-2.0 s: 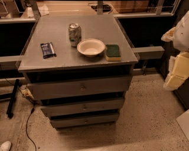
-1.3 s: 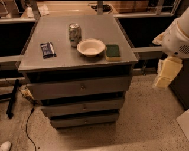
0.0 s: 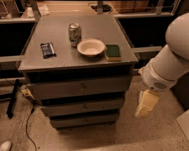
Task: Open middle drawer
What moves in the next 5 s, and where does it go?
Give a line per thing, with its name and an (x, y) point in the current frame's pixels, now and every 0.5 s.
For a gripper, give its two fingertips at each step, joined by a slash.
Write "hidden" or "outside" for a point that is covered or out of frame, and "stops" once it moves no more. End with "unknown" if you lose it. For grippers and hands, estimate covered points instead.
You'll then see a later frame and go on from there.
robot gripper: (138, 116)/(140, 72) (134, 120)/(136, 77) (124, 124)/(128, 84) (120, 126)/(125, 87) (114, 132)/(121, 95) (108, 138)/(117, 103) (103, 137)/(113, 106) (100, 134)/(110, 104) (100, 135)/(111, 105) (99, 132)/(111, 104) (97, 128)/(108, 103)

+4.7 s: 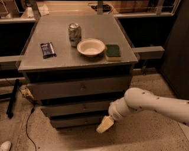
robot gripper: (98, 131)/(110, 104) (96, 127)/(107, 103) (94, 124)/(104, 102) (94, 125)/(104, 103) (92, 124)/(102, 103) (90, 122)/(100, 102) (89, 119)/(99, 100) (89, 117)/(98, 99) (87, 119)/(96, 101) (87, 119)/(95, 101) (87, 121)/(94, 102)

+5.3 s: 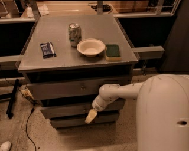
robot gripper: (87, 122)/(94, 104) (87, 123)/(95, 105) (88, 124)/(95, 105) (88, 126)/(96, 107) (89, 129)/(98, 108) (90, 131)/(100, 109) (91, 133)/(102, 110) (89, 129)/(100, 107) (88, 124)/(97, 104) (87, 122)/(96, 103) (88, 123)/(97, 104)

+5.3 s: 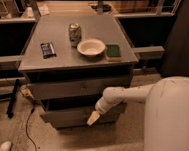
robot gripper: (89, 124)/(97, 105) (87, 126)/(96, 107) (87, 126)/(95, 107) (87, 127)/(96, 108) (88, 128)/(97, 109) (88, 130)/(99, 110) (94, 146)/(107, 122) (95, 149)/(108, 124) (90, 140)/(102, 116) (86, 130)/(97, 107) (84, 124)/(94, 103)

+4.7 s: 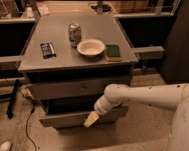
robot gripper: (85, 126)/(96, 104) (84, 124)/(94, 103) (85, 125)/(94, 105) (85, 125)/(94, 106) (84, 125)/(92, 106) (84, 127)/(93, 107) (84, 129)/(94, 109) stops

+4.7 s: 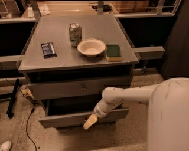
robot gripper: (85, 128)/(95, 108) (85, 128)/(95, 108) (85, 128)/(95, 108) (85, 128)/(95, 108) (85, 128)/(95, 107) (85, 127)/(95, 107) (85, 127)/(95, 107) (85, 127)/(95, 107) (85, 126)/(95, 106) (84, 124)/(94, 104) (84, 123)/(93, 103)

